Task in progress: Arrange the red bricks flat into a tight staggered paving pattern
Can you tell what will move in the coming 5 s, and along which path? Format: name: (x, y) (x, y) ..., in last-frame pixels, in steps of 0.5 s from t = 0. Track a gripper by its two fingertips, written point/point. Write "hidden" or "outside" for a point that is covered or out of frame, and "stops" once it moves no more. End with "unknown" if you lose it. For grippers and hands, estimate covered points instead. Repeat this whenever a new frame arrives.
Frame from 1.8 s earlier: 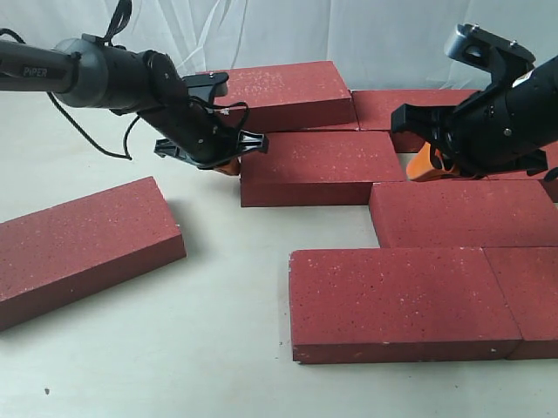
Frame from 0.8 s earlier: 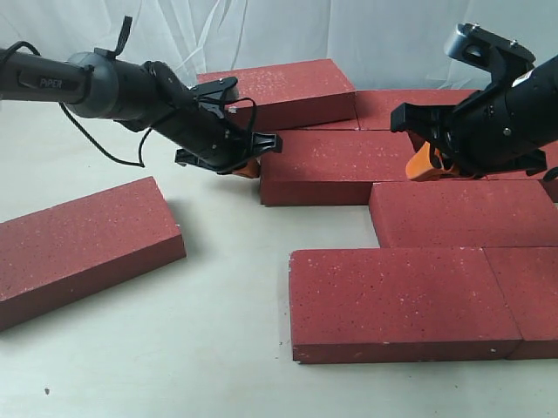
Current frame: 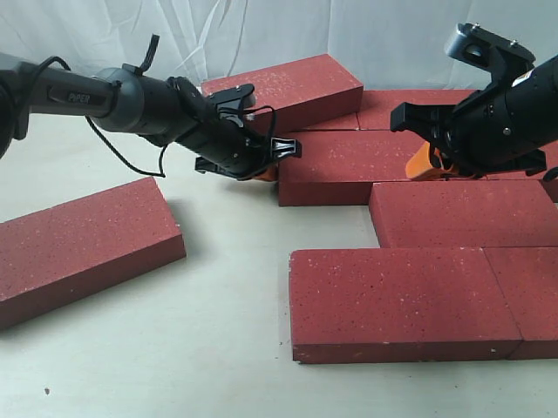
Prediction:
red brick: (67, 249) (67, 249) (67, 249) (67, 249) (67, 249) (67, 249) (67, 249) (67, 249) (67, 249) (77, 250) (128, 251)
robot's left gripper: (281, 179)/(281, 179) (283, 180)/(284, 180) (283, 183)/(283, 183) (289, 183)/(289, 183) (272, 190)/(273, 190) (254, 177)/(254, 177) (209, 150)/(209, 150) (124, 161)/(124, 161) (101, 196)/(101, 196) (125, 222)/(125, 222) (183, 224)/(183, 225)

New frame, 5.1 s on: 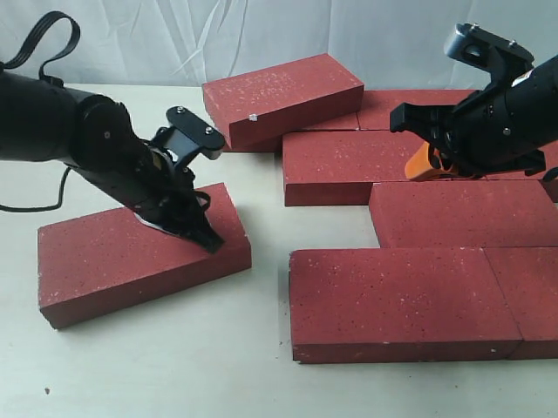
red brick: (140, 252) (140, 252) (140, 252) (162, 239) (172, 233) (174, 231) (174, 231) (174, 231) (174, 231) (174, 234) (173, 236)
robot's left gripper: (198, 227)/(198, 227) (217, 216)/(217, 216) (148, 215)/(148, 215) (182, 231)/(182, 231) (201, 217)/(201, 217) (205, 200)/(205, 200) (225, 141)/(225, 141) (236, 152)/(237, 152) (238, 169)/(238, 170) (250, 178)/(250, 178) (254, 181)/(255, 181)

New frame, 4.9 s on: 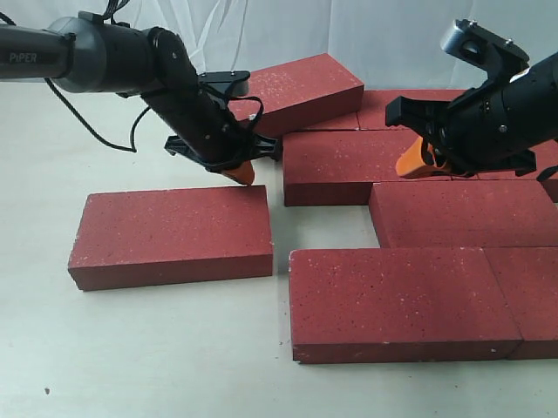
red brick: (173, 236) (173, 236) (173, 236) (173, 236) (173, 236) (185, 232) (193, 230) stops
robot's left gripper: (254, 182)/(254, 182) (236, 140)/(237, 140) (149, 113)/(150, 113) (79, 173)/(79, 173) (57, 226)/(57, 226) (100, 245)/(100, 245) (106, 235)/(106, 235) (98, 231)/(98, 231) (108, 236)/(109, 237) (110, 230)/(110, 231) (86, 186)/(86, 186)

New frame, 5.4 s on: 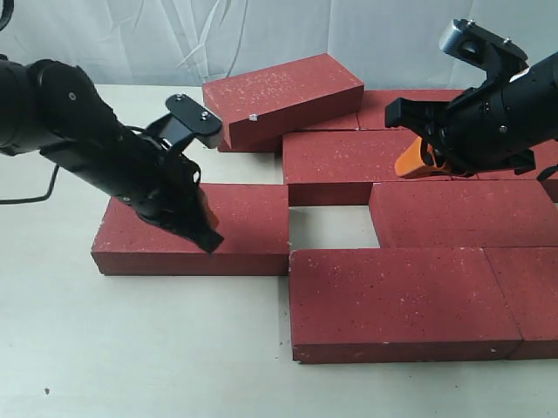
red brick: (194, 228) (194, 228) (195, 226) (195, 226) (195, 226) (195, 226) (195, 226) (203, 226) (224, 226) (246, 226) (251, 226)
robot's left gripper: (213, 226)/(213, 226) (231, 282)/(231, 282) (229, 276)/(229, 277) (227, 227)/(227, 227) (115, 172)/(115, 173) (74, 201)/(74, 201) (91, 230)/(91, 230) (111, 239)/(111, 239) (135, 241)/(136, 241) (155, 236)/(155, 236) (158, 235)/(159, 235)

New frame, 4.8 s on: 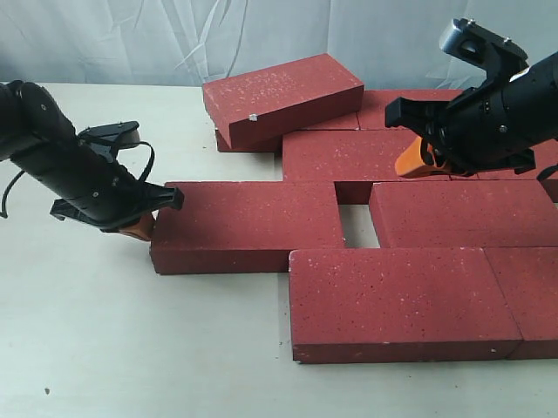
red brick: (249, 226) (259, 226) (275, 226) (284, 226) (294, 225) stops
robot's left gripper: (157, 235)/(157, 235) (160, 234)/(161, 234) (184, 233)/(184, 233) (197, 249)/(197, 249) (206, 245)/(206, 245) (200, 240)/(200, 240) (198, 241)/(198, 241) (198, 241)/(198, 241) (197, 243)/(197, 243) (190, 182)/(191, 182) (212, 67)/(213, 67)
robot's right gripper: (400, 169)/(400, 169) (400, 169)/(400, 169) (400, 169)/(400, 169) (400, 169)/(400, 169) (400, 169)/(400, 169) (396, 175)/(396, 175) (374, 198)/(374, 198) (372, 225)/(372, 225) (378, 166)/(378, 166) (375, 152)/(375, 152) (370, 150)/(370, 150)

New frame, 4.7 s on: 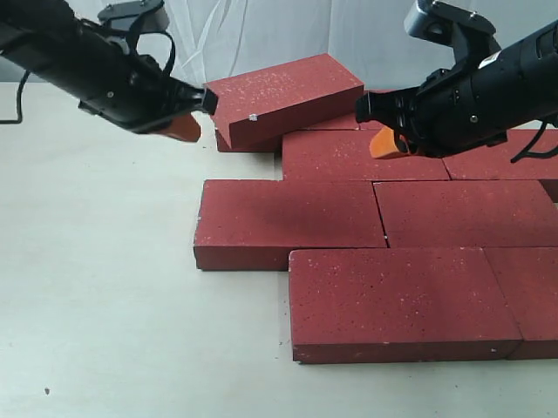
red brick with white chip: (282, 100) (282, 100) (282, 100) (282, 100) (282, 100) (282, 100) (282, 99) (273, 88) (227, 71) (139, 89) (109, 129)
robot's left gripper: (198, 135)/(199, 135) (233, 61)/(233, 61) (266, 69)/(267, 69) (162, 71)/(162, 71) (165, 87)/(165, 87) (195, 116)/(195, 116) (217, 122)/(217, 122) (207, 110)/(207, 110) (146, 75)/(146, 75) (50, 107)/(51, 107) (40, 136)/(40, 136)
robot's right gripper: (374, 152)/(374, 152) (370, 150)/(370, 150) (371, 154)/(371, 154) (385, 85)/(385, 85) (379, 56)/(379, 56) (366, 77)/(366, 77) (356, 84)/(356, 84) (352, 65)/(352, 65) (314, 72)/(314, 72) (216, 87)/(216, 87) (192, 135)/(192, 135)

